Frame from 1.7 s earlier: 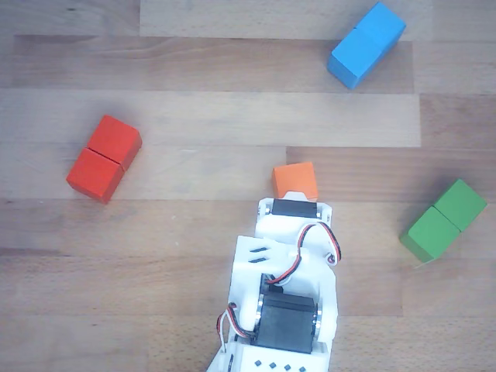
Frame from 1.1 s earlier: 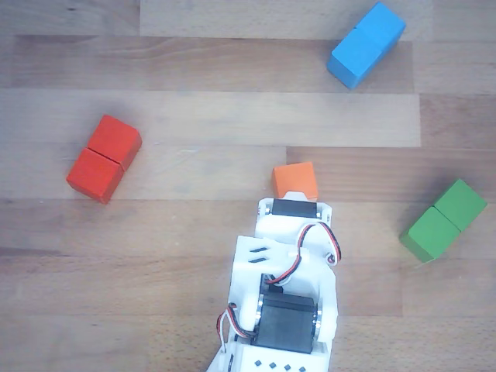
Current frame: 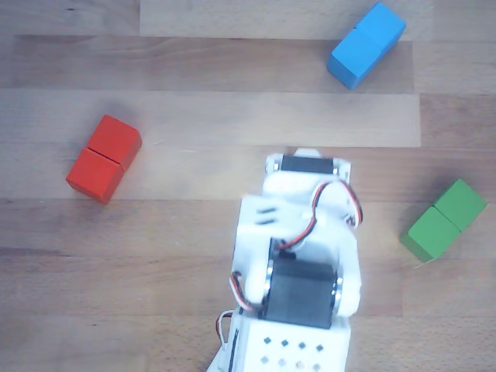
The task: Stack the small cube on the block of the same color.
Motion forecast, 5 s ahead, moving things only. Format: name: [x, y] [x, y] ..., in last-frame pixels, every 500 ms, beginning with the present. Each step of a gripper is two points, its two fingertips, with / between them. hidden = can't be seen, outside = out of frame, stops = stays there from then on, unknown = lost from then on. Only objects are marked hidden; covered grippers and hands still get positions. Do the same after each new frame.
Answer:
white robot gripper: [301, 191]/[300, 200] [310, 179]/[309, 188] [319, 167]/[318, 177] [350, 168]/[347, 177] [276, 162]/[276, 172] [243, 158]/[245, 167] [271, 158]/[272, 167] [300, 158]/[299, 167] [302, 180]/[301, 189] [297, 208]/[296, 217] [294, 224]/[293, 233]

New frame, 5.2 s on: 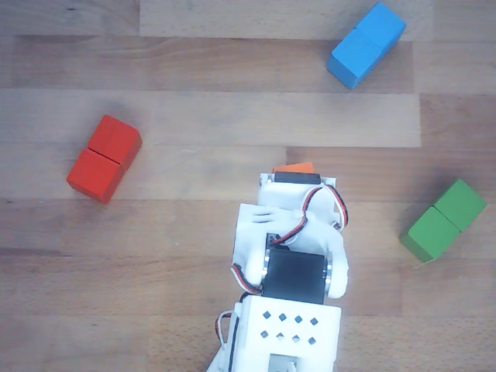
white robot gripper: [293, 228]/[292, 237] [291, 232]/[291, 242] [291, 234]/[291, 243] [291, 218]/[291, 227] stops

